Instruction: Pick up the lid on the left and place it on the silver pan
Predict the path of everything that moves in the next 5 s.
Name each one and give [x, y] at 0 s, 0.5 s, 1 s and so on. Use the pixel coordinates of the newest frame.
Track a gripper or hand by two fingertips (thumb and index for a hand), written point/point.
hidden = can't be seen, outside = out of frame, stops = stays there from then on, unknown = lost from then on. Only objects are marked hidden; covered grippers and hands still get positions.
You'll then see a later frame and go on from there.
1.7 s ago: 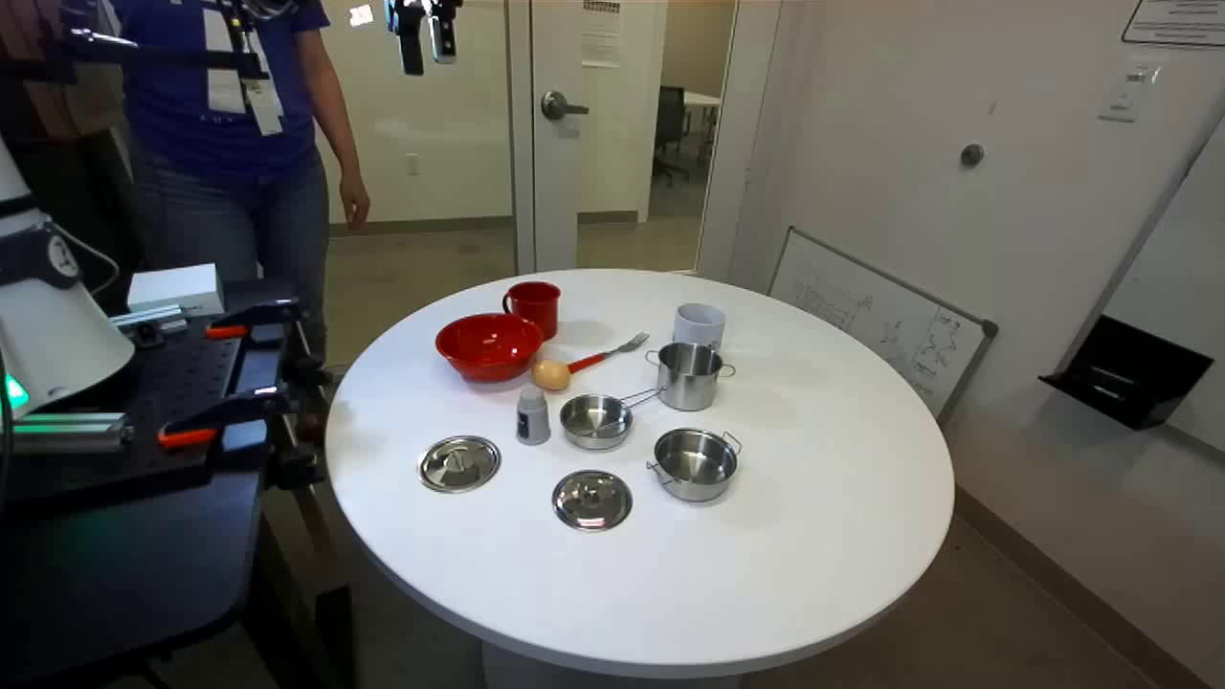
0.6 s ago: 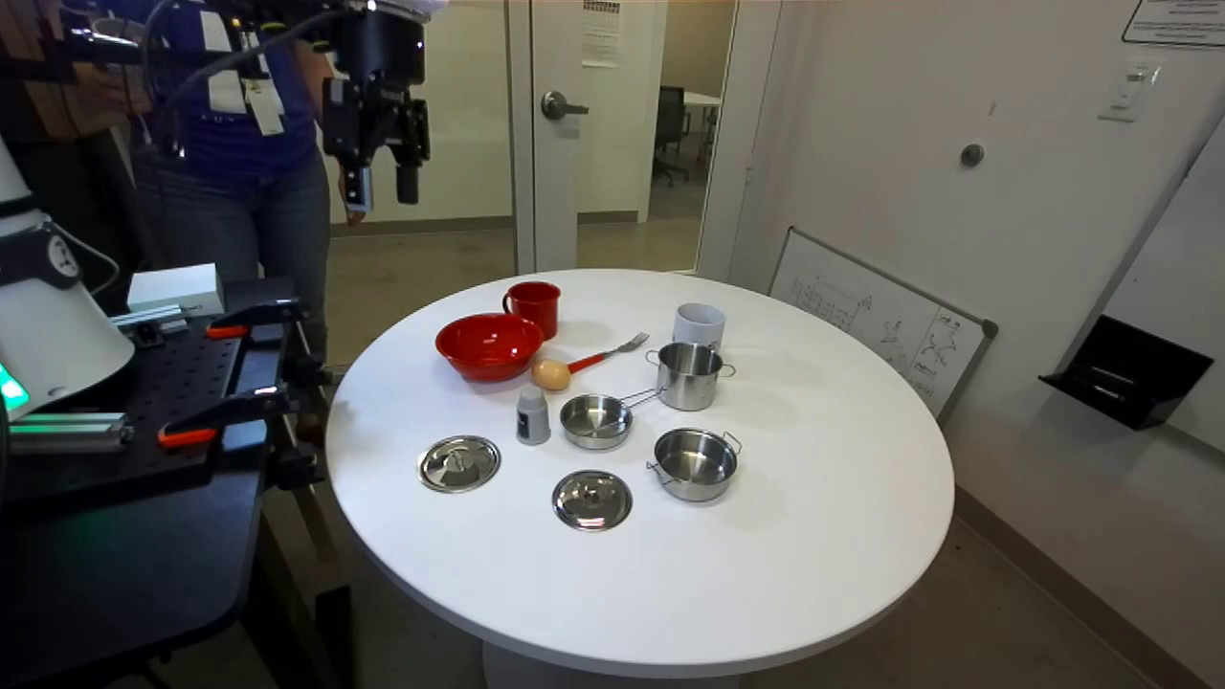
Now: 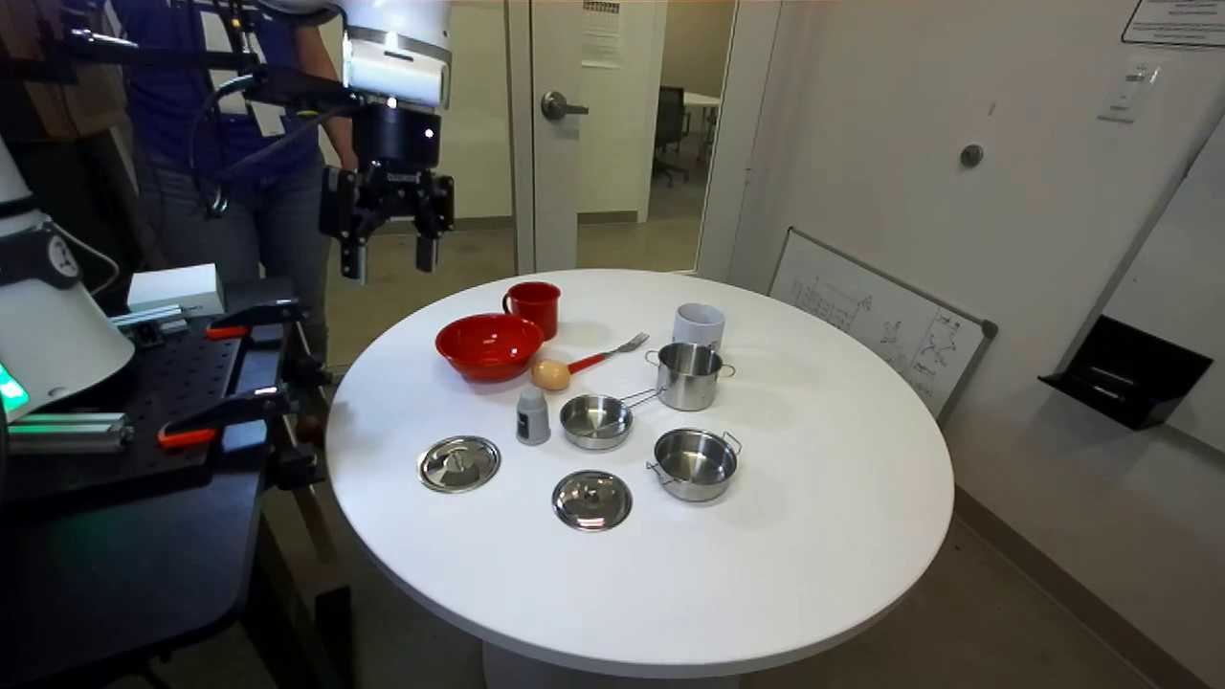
gripper: [364, 284]/[427, 273] [374, 286]/[437, 272] [417, 327]/[484, 302] [421, 375]/[490, 350] [431, 402]/[497, 380] [426, 428]/[493, 408] [424, 455]/[492, 435] [426, 461]/[494, 442] [440, 463]/[478, 453] [459, 460]/[460, 460] [463, 460]/[464, 460]

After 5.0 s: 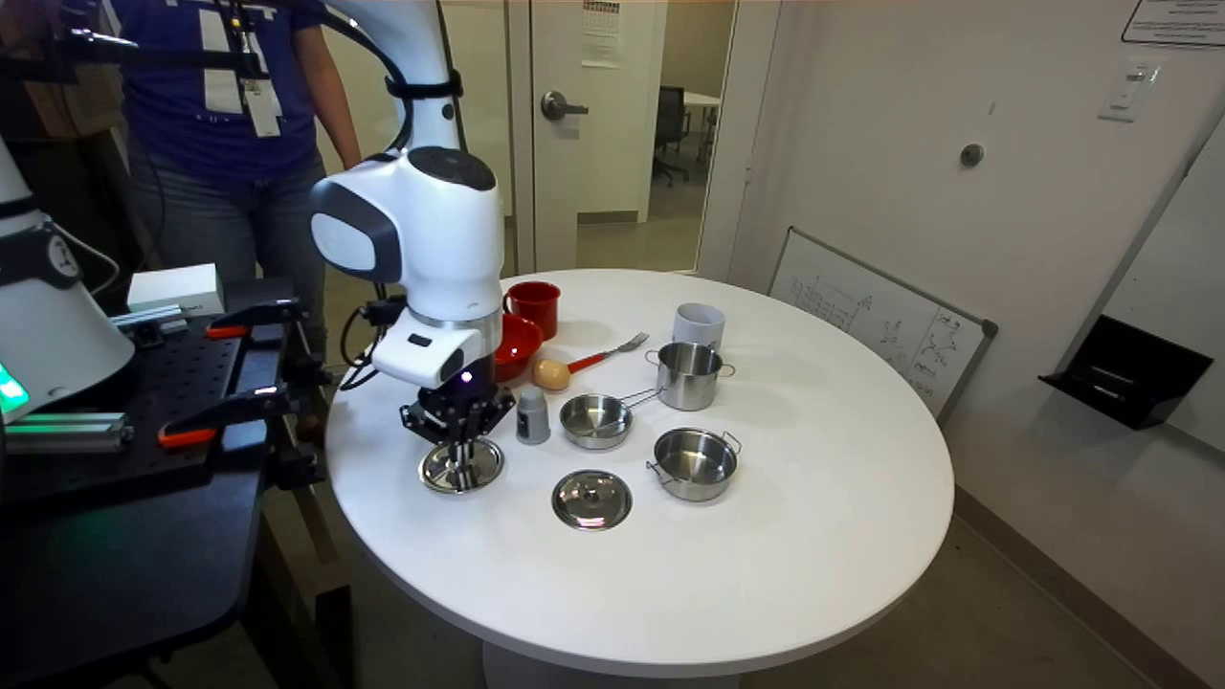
silver metal lid: [461, 465] [490, 450] [524, 430] [587, 386] [607, 356] [599, 383] [595, 401] [596, 411] stops
human hand on the left: [27, 10]/[44, 29] [31, 7]/[47, 24] [47, 4]/[62, 18] [140, 2]/[157, 11] [216, 1]/[233, 10] [225, 5]/[239, 21] [227, 8]/[243, 26] [230, 9]/[246, 28] [233, 8]/[248, 27] [229, 4]/[244, 19] [224, 0]/[239, 10]
gripper: [463, 460]/[464, 460] [475, 456]/[476, 455] [525, 426]/[526, 426] [592, 378]/[592, 378] [609, 349]/[610, 349] [601, 382]/[601, 381] [600, 396]/[600, 396] [598, 407]/[598, 406] [600, 412]/[600, 412] [603, 420]/[602, 407] [613, 423]/[609, 388]

